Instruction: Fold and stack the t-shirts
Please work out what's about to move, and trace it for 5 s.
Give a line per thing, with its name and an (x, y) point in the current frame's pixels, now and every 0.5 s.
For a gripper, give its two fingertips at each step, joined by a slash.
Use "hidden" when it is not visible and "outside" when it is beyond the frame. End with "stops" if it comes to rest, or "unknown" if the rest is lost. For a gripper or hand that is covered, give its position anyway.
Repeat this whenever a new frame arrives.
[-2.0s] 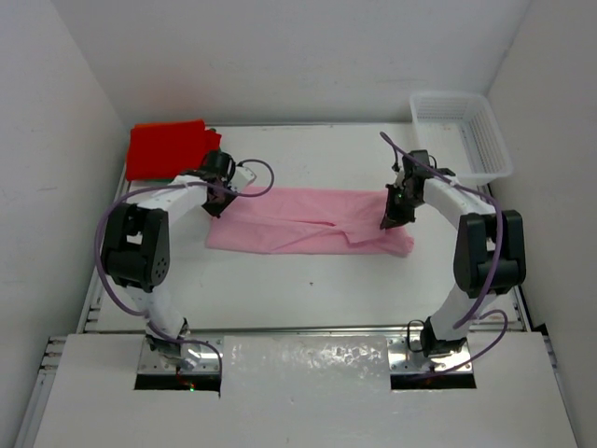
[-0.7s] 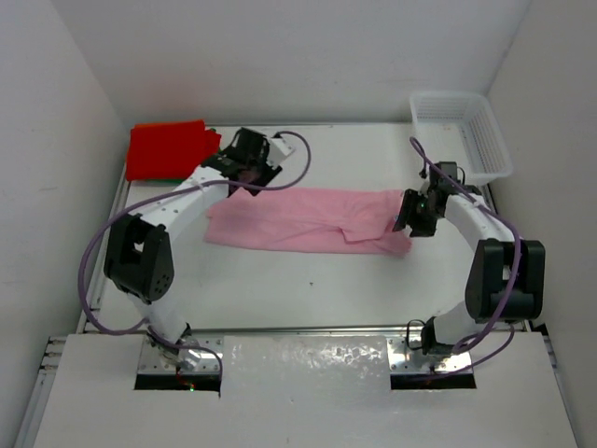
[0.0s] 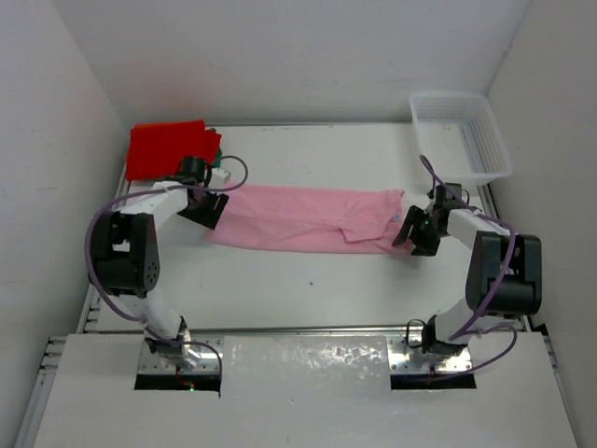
pink t-shirt: (307, 219) (306, 219) (302, 235) (299, 251) stops
robot's left gripper: (196, 220)/(214, 227) (210, 232)/(211, 233) (186, 259)/(193, 262) (172, 210)/(192, 221) (193, 223)/(211, 235) (191, 224)/(209, 236) (190, 224)/(208, 236) (237, 202)/(249, 217) (333, 267)/(330, 285) (345, 268)/(342, 278) (340, 273)/(339, 277)
robot's right gripper: (394, 244)/(410, 252) (396, 251)/(398, 251) (394, 285)/(401, 289) (413, 253)/(419, 256) (373, 283)/(374, 283) (368, 282)/(368, 282) (359, 257)/(360, 257) (369, 220)/(370, 220) (383, 252)/(386, 253) (381, 262)/(384, 263) (386, 259)/(389, 261)

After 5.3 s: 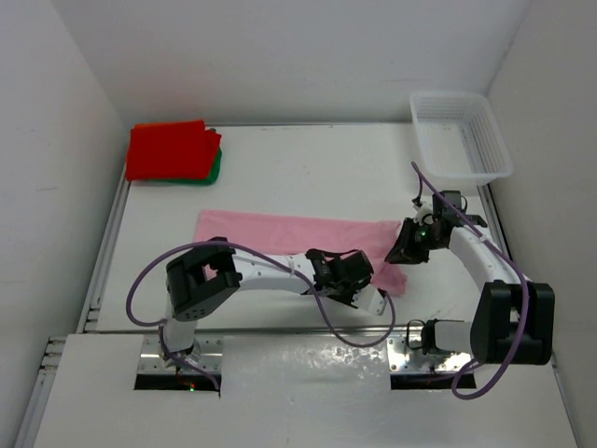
robot's left gripper: (343, 276)/(338, 288) (336, 285)/(331, 293) (359, 286)/(354, 295) (351, 270)/(351, 283) (359, 268)/(360, 283) (357, 266)/(358, 284) (357, 270)/(357, 288) (353, 262)/(353, 280) (348, 265)/(348, 283) (341, 251)/(342, 269) (338, 239)/(339, 257)
robot's right gripper: (386, 259)/(389, 260) (386, 259)/(389, 260) (386, 259)/(389, 260) (390, 258)/(393, 259) (390, 258)/(393, 259) (389, 260)/(392, 261) (388, 260)/(391, 261) (377, 271)/(386, 275) (371, 266)/(381, 270) (363, 256)/(372, 261) (357, 237)/(365, 245)

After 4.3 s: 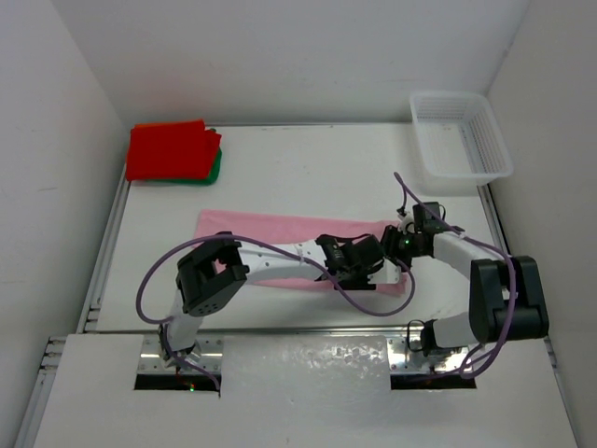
robot's left gripper: (346, 261)/(346, 279) (337, 240)/(339, 258) (341, 244)/(340, 263) (348, 258)/(345, 276) (347, 262)/(347, 266) (334, 244)/(335, 246) (326, 238)/(327, 240) (328, 236)/(329, 240) (320, 228)/(324, 238) (290, 205)/(301, 220) (212, 209)/(229, 219)
robot's right gripper: (368, 264)/(376, 268) (360, 246)/(368, 253) (357, 228)/(364, 238) (357, 228)/(364, 237) (357, 228)/(364, 237) (362, 228)/(370, 237) (379, 231)/(384, 232) (381, 249)/(399, 251) (388, 255)/(389, 256) (393, 274)/(394, 274) (389, 296)/(404, 299)

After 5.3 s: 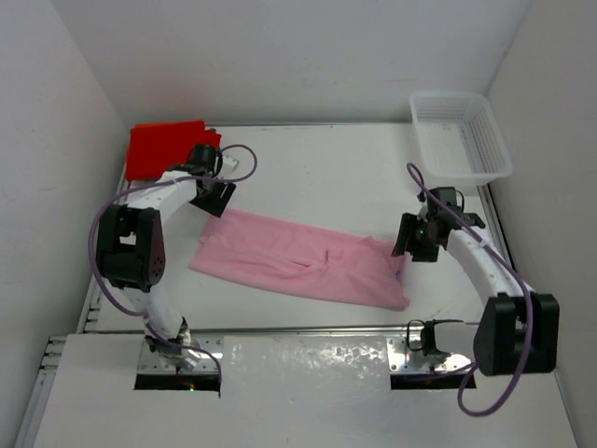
pink t-shirt: (298, 260) (298, 248) (300, 221) stops
robot's left gripper: (199, 205)/(218, 214) (210, 217)/(214, 219) (210, 201)/(214, 202) (201, 181)/(217, 187) (204, 202)/(217, 208) (207, 218)/(219, 223) (214, 224)/(217, 225) (216, 225)/(217, 225) (216, 223)/(217, 224) (212, 220)/(213, 220) (214, 220)/(221, 223)
robot's right gripper: (394, 254)/(411, 259) (395, 249)/(398, 250) (386, 199)/(390, 200) (391, 184)/(405, 185) (360, 184)/(372, 181) (352, 189)/(363, 187) (350, 190)/(358, 188) (353, 189)/(358, 188) (357, 193)/(358, 193) (366, 198)/(366, 198) (364, 202)/(365, 202)

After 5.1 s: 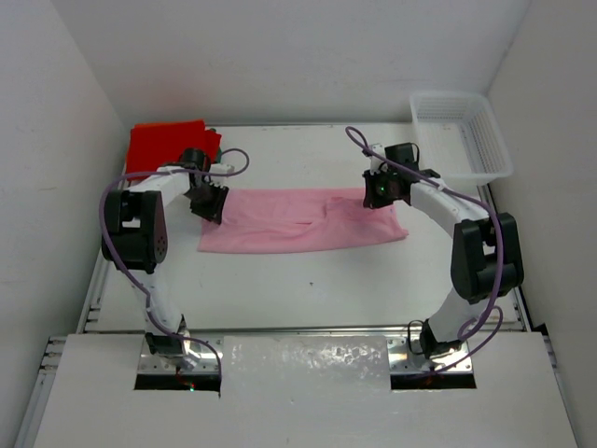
pink t-shirt: (300, 220) (298, 219) (297, 218) (296, 220) (297, 228) (296, 233) (296, 227) stops
robot's left gripper: (214, 220)/(221, 222) (211, 218)/(220, 221) (216, 218)/(217, 219) (209, 221)/(211, 222) (201, 244)/(202, 245) (200, 245)/(201, 246) (205, 217)/(207, 218) (201, 213)/(202, 214) (204, 214)/(206, 214) (199, 211)/(210, 215) (195, 209)/(207, 213)
robot's right gripper: (365, 204)/(365, 204) (365, 204)/(365, 204) (365, 205)/(366, 204) (374, 225)/(374, 225) (379, 270)/(380, 270) (379, 279)/(379, 279) (379, 233)/(379, 233) (382, 216)/(383, 216) (375, 211)/(376, 211) (371, 196)/(379, 194) (376, 218)/(377, 218)

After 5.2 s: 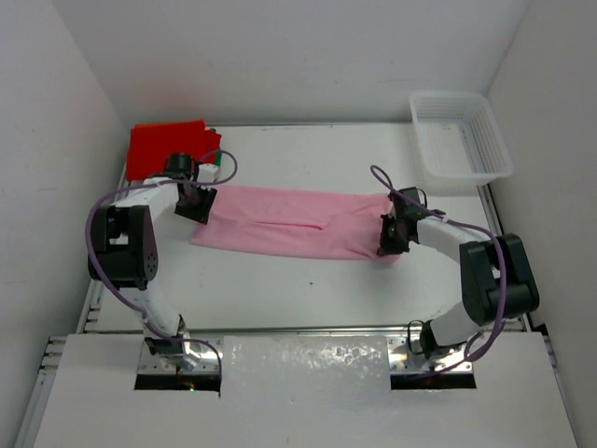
robot's left gripper: (196, 218)/(207, 222) (196, 226)/(207, 230) (194, 197)/(208, 202) (206, 185)/(221, 191) (202, 206)/(213, 212) (205, 255)/(213, 264) (213, 248)/(231, 270) (202, 239)/(225, 258) (180, 227)/(210, 241) (177, 217)/(209, 231) (175, 214)/(208, 228)
robot's right gripper: (379, 251)/(380, 251) (386, 246)/(389, 247) (400, 218)/(411, 220) (393, 249)/(405, 252) (394, 242)/(399, 243) (384, 201)/(389, 202) (369, 159)/(374, 160) (352, 127)/(376, 134) (308, 220)/(336, 226) (276, 285)/(296, 296) (256, 300)/(260, 305)

